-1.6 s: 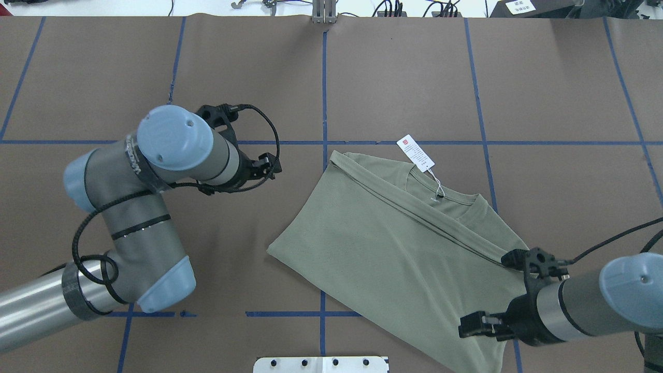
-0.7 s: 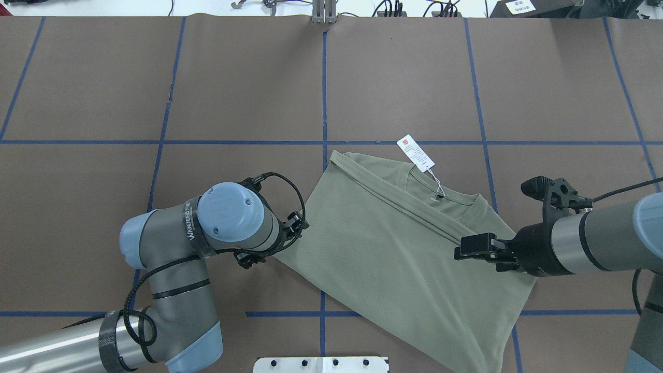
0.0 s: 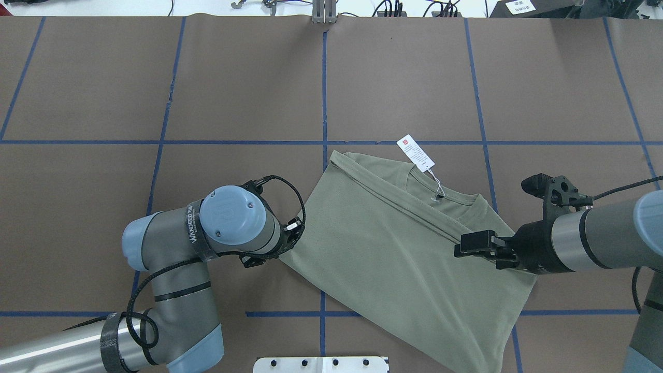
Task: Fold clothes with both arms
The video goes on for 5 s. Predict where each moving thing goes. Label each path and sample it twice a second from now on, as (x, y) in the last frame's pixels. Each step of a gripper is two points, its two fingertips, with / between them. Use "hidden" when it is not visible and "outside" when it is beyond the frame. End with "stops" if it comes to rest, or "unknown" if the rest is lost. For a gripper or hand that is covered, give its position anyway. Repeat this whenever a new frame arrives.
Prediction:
olive green shirt with tag: (404, 252) (398, 245) (381, 230) (346, 200) (341, 177) stops
robot's left gripper: (275, 254)/(291, 243) (281, 238)/(282, 238) (253, 181)/(255, 180) (249, 118)/(250, 118) (270, 78)/(272, 78) (280, 72)/(287, 69) (249, 63)/(282, 53) (218, 82)/(254, 74) (216, 124)/(257, 116) (213, 135)/(255, 128) (216, 142)/(258, 134)
robot's right gripper: (456, 252)/(494, 263) (457, 247)/(496, 259) (459, 236)/(497, 249) (456, 230)/(493, 243) (450, 227)/(488, 239) (451, 226)/(489, 239) (440, 213)/(477, 224) (402, 200)/(442, 204) (377, 211)/(417, 206) (374, 239)/(412, 228) (380, 252)/(417, 241)

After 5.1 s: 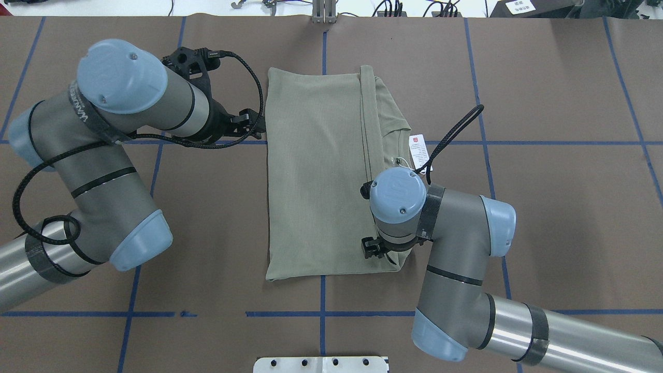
robot's right gripper: (380, 253)/(418, 241) (387, 255)/(424, 243) (404, 252)/(441, 239) (418, 250)/(456, 237) (400, 222)/(438, 208) (383, 191)/(419, 177) (384, 187)/(418, 174) (400, 183)/(434, 169) (411, 171)/(446, 159) (380, 141)/(414, 129) (369, 123)/(402, 112)

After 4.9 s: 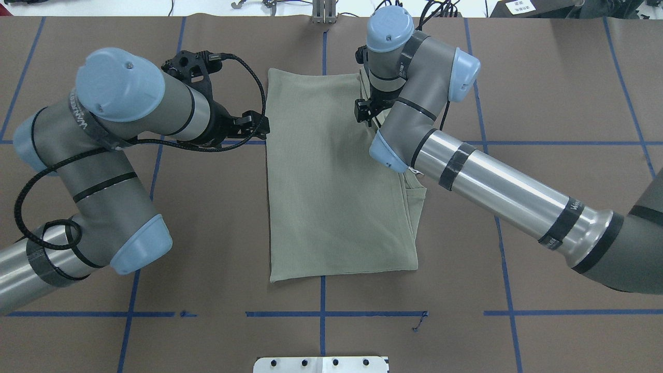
robot's left gripper: (222, 142)/(263, 134) (221, 139)/(262, 131) (223, 138)/(264, 130) (224, 137)/(266, 129) (224, 137)/(266, 129) (227, 149)/(268, 139) (259, 227)/(296, 205) (266, 288)/(299, 261) (266, 284)/(297, 257) (265, 278)/(294, 253) (269, 274)/(291, 255)
robot's right gripper: (371, 124)/(404, 114) (368, 122)/(401, 112) (379, 116)/(411, 105) (402, 109)/(433, 97) (390, 93)/(423, 82) (375, 97)/(410, 89) (389, 149)/(428, 148) (415, 182)/(455, 184) (419, 188)/(459, 189) stops

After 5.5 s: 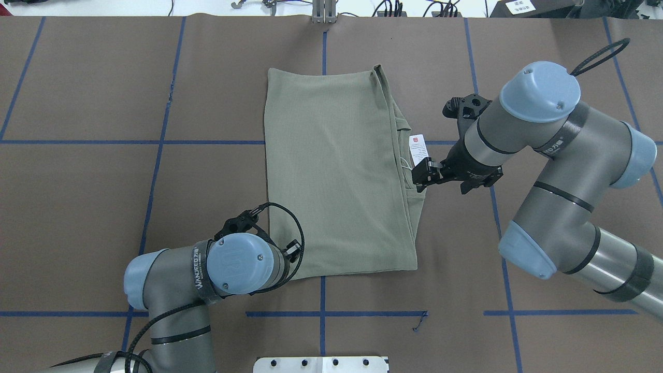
olive green shirt with tag: (339, 175) (339, 175) (339, 175) (338, 176) (338, 177) (338, 178) (338, 179) (338, 180) (337, 181) (335, 189) (331, 210)
robot's left gripper: (278, 271)/(287, 263) (277, 272)/(285, 265) (284, 269)/(285, 268) (288, 270)/(289, 270) (291, 271)/(292, 271) (292, 271)/(293, 270) (293, 271)/(293, 270) (292, 271)/(293, 270) (292, 271)/(293, 270) (289, 275)/(289, 274) (281, 323)/(282, 322)
robot's right gripper: (419, 189)/(460, 190) (420, 189)/(460, 191) (413, 195)/(454, 198) (385, 225)/(424, 242) (382, 244)/(418, 266) (386, 246)/(421, 267) (390, 248)/(425, 268) (393, 253)/(417, 266) (394, 258)/(402, 262) (387, 260)/(391, 262) (385, 300)/(389, 302)

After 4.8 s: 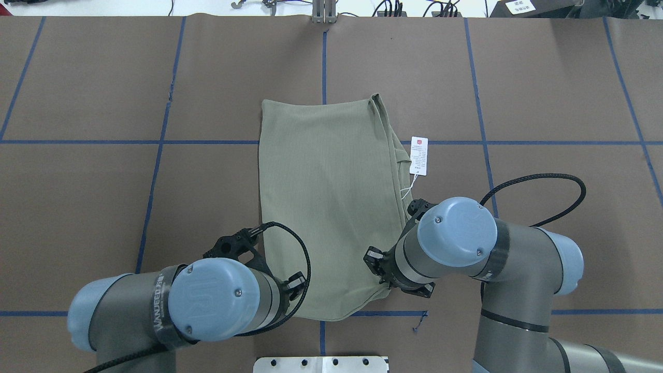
olive green shirt with tag: (331, 208) (331, 212) (332, 213) (333, 201) (331, 190) (329, 181) stops
robot's left gripper: (284, 302)/(285, 301) (280, 334)/(281, 334) (274, 267)/(275, 267) (284, 207)/(285, 207) (280, 163)/(280, 162) (250, 108)/(260, 103) (216, 96)/(252, 82) (139, 83)/(178, 78) outside/(27, 91) outside outside
robot's right gripper: (384, 281)/(387, 283) (385, 312)/(389, 314) (383, 253)/(387, 255) (379, 187)/(383, 189) (370, 157)/(373, 158) (364, 130)/(375, 136) (385, 88)/(416, 105) (464, 68)/(500, 80) (597, 71)/(636, 71) outside outside

